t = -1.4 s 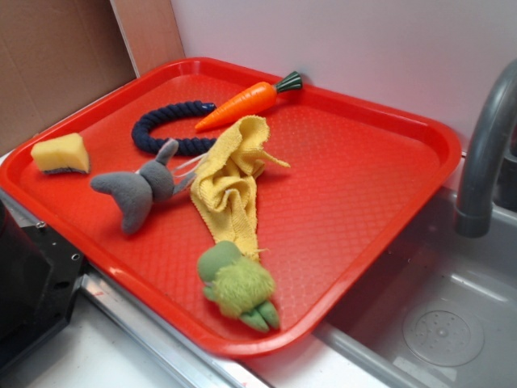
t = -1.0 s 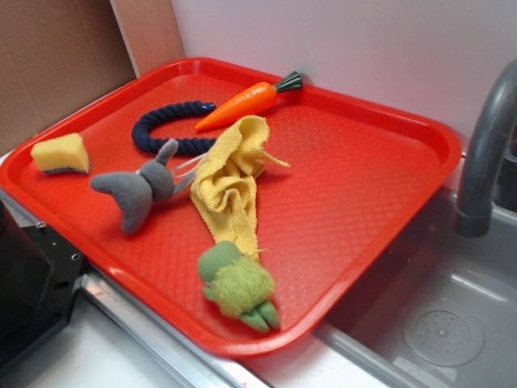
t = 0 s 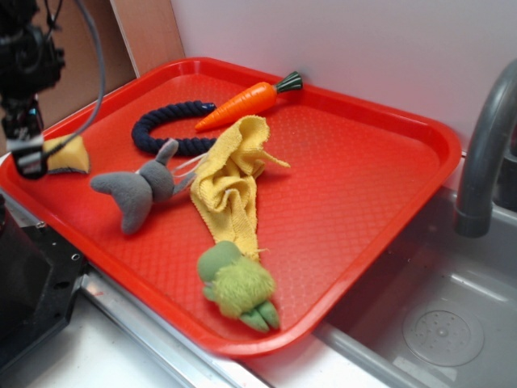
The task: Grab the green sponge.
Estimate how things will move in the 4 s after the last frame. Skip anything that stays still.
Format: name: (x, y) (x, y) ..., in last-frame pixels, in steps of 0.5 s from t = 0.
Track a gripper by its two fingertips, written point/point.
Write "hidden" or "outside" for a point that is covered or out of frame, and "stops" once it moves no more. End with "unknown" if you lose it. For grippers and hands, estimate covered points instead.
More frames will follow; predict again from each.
yellow sponge with dark green scouring pad: (61, 154) (73, 146) (76, 145) (79, 143) (79, 142) (86, 142) (73, 117) (30, 58) (13, 44)
robot's right gripper: (39, 129)/(45, 160) (60, 161)/(58, 198) (63, 164)/(63, 200) (54, 137)/(53, 174) (57, 112)/(58, 145) (101, 142)/(97, 174) (98, 140)/(96, 163) (47, 69)/(49, 85) (10, 56)/(25, 61)

